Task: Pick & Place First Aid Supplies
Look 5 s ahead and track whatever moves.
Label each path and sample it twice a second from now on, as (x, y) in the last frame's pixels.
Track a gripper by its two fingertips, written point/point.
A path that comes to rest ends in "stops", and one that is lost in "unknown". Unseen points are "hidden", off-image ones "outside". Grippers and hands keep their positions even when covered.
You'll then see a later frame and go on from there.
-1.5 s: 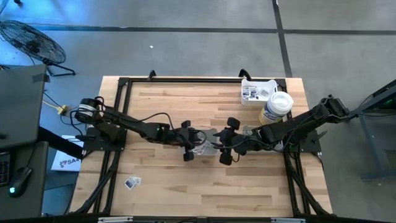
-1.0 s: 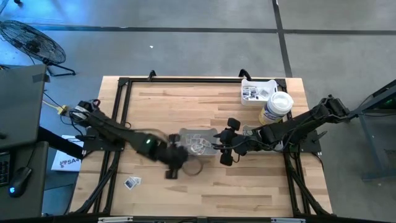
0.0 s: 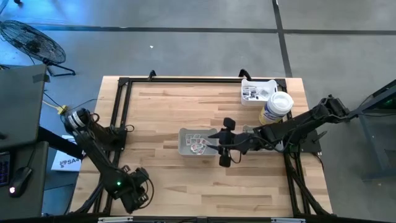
robot's left gripper: (138, 183)/(142, 190) (132, 179)/(136, 185) (132, 181)/(134, 184) (134, 182)/(134, 182) (139, 179)/(139, 179) (134, 171)/(136, 174) (131, 167)/(135, 174) (131, 170)/(134, 177) (134, 170)/(136, 176) (135, 170)/(135, 170) (139, 170)/(139, 171)

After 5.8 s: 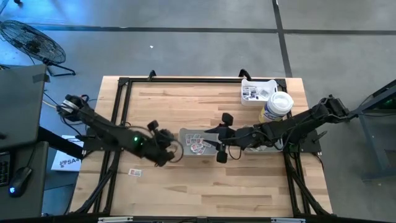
blue and white packet: hidden hidden (187, 100) (190, 98) (192, 96) (204, 90) hidden hidden hidden hidden (252, 92)
robot's left gripper: (173, 134)/(173, 135) (183, 117)/(183, 118) (184, 100)/(184, 101) (190, 92)/(191, 93) (192, 93)/(192, 93) (185, 87)/(188, 93) (177, 87)/(182, 96) (178, 89)/(183, 98) (169, 91)/(174, 100) (156, 120)/(157, 130) (146, 150)/(145, 161)
robot's right gripper: (204, 140)/(205, 133) (200, 134)/(202, 127) (196, 112)/(198, 106) (191, 101)/(194, 94) (192, 96)/(193, 95) (199, 90)/(199, 90) (244, 78)/(244, 78) (253, 84)/(253, 83) (247, 90)/(247, 90) (247, 85)/(250, 83) (217, 97)/(219, 94)

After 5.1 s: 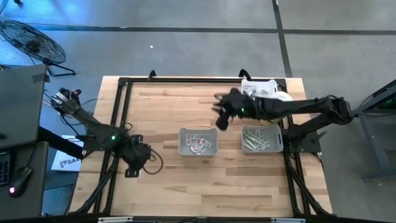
red and white packet: (135, 173) hidden hidden hidden hidden hidden hidden hidden (198, 146) stops
robot's left gripper: (144, 154)/(143, 165) (143, 162)/(142, 173) (141, 164)/(141, 175) (142, 166)/(141, 176) (142, 169)/(142, 171) (150, 167)/(150, 167) (183, 142)/(183, 142) (199, 138)/(199, 138) (202, 129)/(202, 136) (187, 115)/(188, 123) (174, 113)/(175, 120)
robot's right gripper: (213, 105)/(214, 102) (208, 136)/(209, 132) (211, 148)/(212, 144) (211, 146)/(211, 143) (210, 143)/(211, 139) (210, 142)/(210, 138) (209, 131)/(209, 127) (214, 118)/(216, 115) (221, 110)/(222, 107) (234, 119)/(235, 117) (252, 135)/(252, 135)

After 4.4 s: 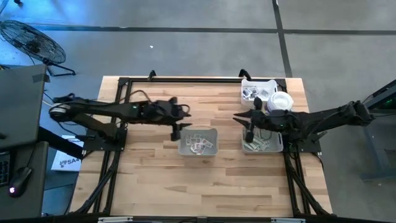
robot's left gripper: (191, 115)/(192, 123) (176, 113)/(177, 120) (175, 114)/(176, 122) (174, 117)/(175, 124) (173, 123)/(173, 124) (165, 123)/(165, 123) (159, 128)/(159, 128) stops
robot's right gripper: (231, 118)/(232, 115) (250, 134)/(250, 133) (250, 130)/(250, 130) (249, 127)/(249, 127) stops

